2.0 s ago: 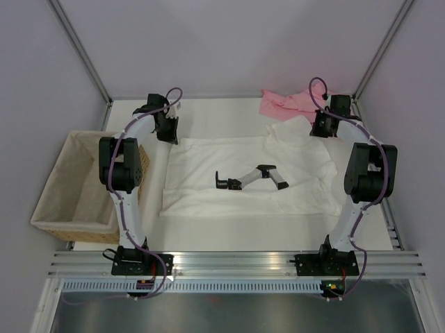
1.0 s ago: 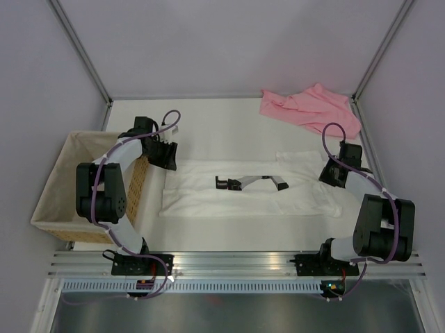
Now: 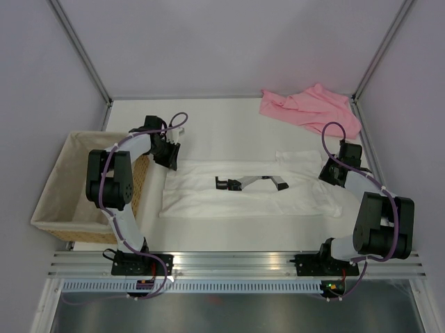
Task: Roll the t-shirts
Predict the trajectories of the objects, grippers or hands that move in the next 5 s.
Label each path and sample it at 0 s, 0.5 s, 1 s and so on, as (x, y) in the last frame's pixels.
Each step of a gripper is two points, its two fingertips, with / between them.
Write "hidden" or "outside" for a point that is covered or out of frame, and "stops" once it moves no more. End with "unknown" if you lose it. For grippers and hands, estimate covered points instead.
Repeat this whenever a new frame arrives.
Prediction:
white t-shirt: (253, 187) (253, 187) (252, 188) (252, 189) (252, 189) (251, 189) (251, 191) (252, 193) stops
robot's left gripper: (173, 168)/(176, 169) (173, 168)/(173, 168) (172, 168)/(172, 168) (173, 171)/(173, 171) (174, 171)/(174, 171) (174, 169)/(174, 169) (173, 166)/(173, 166) (171, 182)/(171, 182) stops
robot's right gripper: (321, 177)/(321, 177) (321, 177)/(321, 177) (322, 177)/(322, 177) (318, 178)/(329, 184) (319, 170)/(326, 174) (325, 168)/(325, 168) (329, 175)/(329, 175) (327, 189)/(338, 199) (278, 154)/(290, 153) (257, 185)/(266, 178) (259, 190)/(266, 185)

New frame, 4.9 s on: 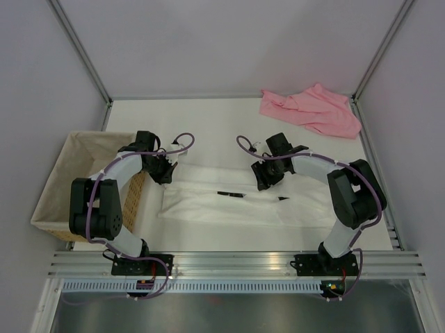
white t-shirt: (252, 196) (252, 196) (252, 197) (252, 198) (252, 199) (252, 199) (250, 195) (243, 179) (242, 179) (250, 178) (250, 178)
robot's left gripper: (171, 181)/(171, 181) (171, 181)/(171, 181) (171, 180)/(171, 180) (170, 180)/(170, 180) (175, 182)/(175, 182) (173, 189)/(173, 189) (173, 177)/(173, 178) (167, 166)/(168, 166) (168, 160)/(169, 161) (168, 174)/(168, 175) (171, 167)/(173, 168)
robot's right gripper: (259, 189)/(266, 184) (265, 192)/(269, 189) (269, 187)/(269, 187) (268, 198)/(268, 198) (267, 204)/(270, 203) (264, 195)/(265, 195) (258, 177)/(258, 177) (259, 154)/(259, 154) (302, 178)/(302, 178) (314, 176)/(314, 176) (312, 164)/(312, 164)

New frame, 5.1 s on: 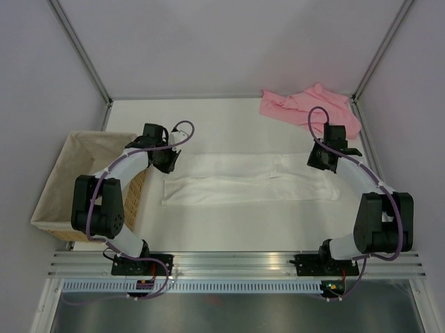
white t-shirt: (250, 178) (250, 178) (250, 178) (248, 176) (240, 173) (223, 169) (221, 172) (221, 172) (224, 172) (230, 174) (232, 176)
robot's left gripper: (173, 169)/(174, 169) (172, 180)/(173, 181) (174, 180)/(175, 181) (174, 161)/(175, 162) (168, 185)/(169, 186) (175, 206)/(176, 207) (179, 217)/(180, 219) (170, 196)/(171, 198) (178, 208)/(179, 210) (196, 219)/(196, 222) (190, 220)/(191, 223)
robot's right gripper: (308, 163)/(308, 163) (282, 174)/(282, 174) (290, 169)/(290, 169) (321, 191)/(321, 191) (310, 162)/(310, 162) (270, 132)/(270, 132) (266, 118)/(268, 118) (274, 120)/(278, 122) (266, 115)/(267, 116) (259, 106)/(262, 108) (276, 110)/(282, 112)

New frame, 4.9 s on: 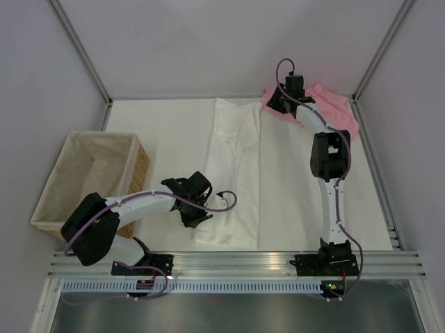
robot's left gripper: (194, 223)/(195, 226) (185, 217)/(186, 221) (235, 161)/(237, 165) (239, 153)/(242, 156) (242, 150)/(245, 152) (243, 154)/(243, 154) (243, 153)/(245, 155) (225, 147)/(231, 158) (190, 216)/(187, 233) (202, 224)/(196, 238) (202, 231)/(194, 242)
robot's right gripper: (267, 104)/(273, 107) (264, 157)/(271, 157) (263, 208)/(269, 208) (263, 233)/(269, 233) (255, 239)/(262, 239) (260, 241)/(260, 241) (261, 236)/(264, 236) (253, 183)/(266, 175) (251, 212)/(257, 194) (265, 248)/(257, 232) (260, 248)/(253, 237)

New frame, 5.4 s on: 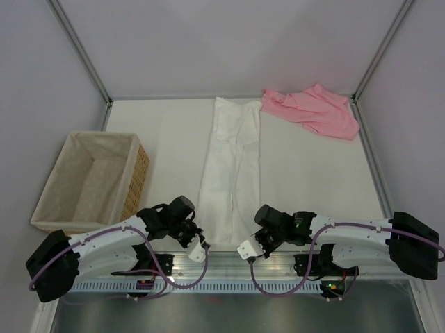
white t-shirt: (232, 176) (232, 174) (233, 169) stops
robot's left gripper: (201, 237)/(201, 237) (204, 236)/(204, 236) (202, 225)/(202, 225) (202, 217)/(202, 217) (201, 217)/(201, 217) (200, 217)/(200, 217) (199, 213)/(199, 216) (189, 198)/(191, 200) (199, 216)/(197, 228) (198, 219)/(195, 231) (198, 216)/(198, 218)
robot's right gripper: (257, 245)/(256, 243) (259, 240)/(259, 240) (259, 230)/(259, 230) (257, 219)/(257, 218) (251, 199)/(255, 192) (251, 217)/(259, 213) (255, 217)/(255, 217) (254, 216)/(254, 216) (255, 216)/(255, 216) (255, 215)/(255, 215) (251, 203)/(256, 196)

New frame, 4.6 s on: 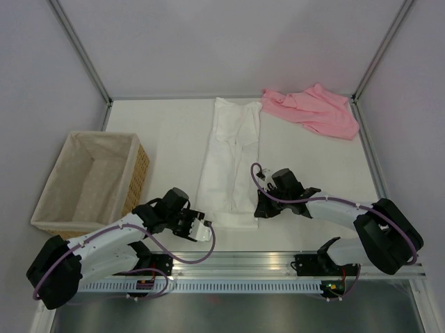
robot's left gripper: (198, 219)/(195, 231) (198, 217)/(198, 217) (196, 222)/(196, 222) (196, 223)/(196, 223) (195, 231)/(195, 231) (193, 225)/(193, 225) (196, 212)/(196, 212) (196, 210)/(196, 211) (196, 207)/(196, 208) (197, 206)/(197, 206) (195, 195)/(195, 199)
robot's right gripper: (255, 215)/(256, 214) (248, 207)/(252, 199) (254, 235)/(254, 225) (251, 226)/(251, 226) (251, 234)/(251, 234) (254, 230)/(254, 230) (252, 221)/(252, 221) (256, 214)/(257, 206) (247, 203)/(247, 202) (249, 213)/(249, 213) (250, 212)/(250, 212)

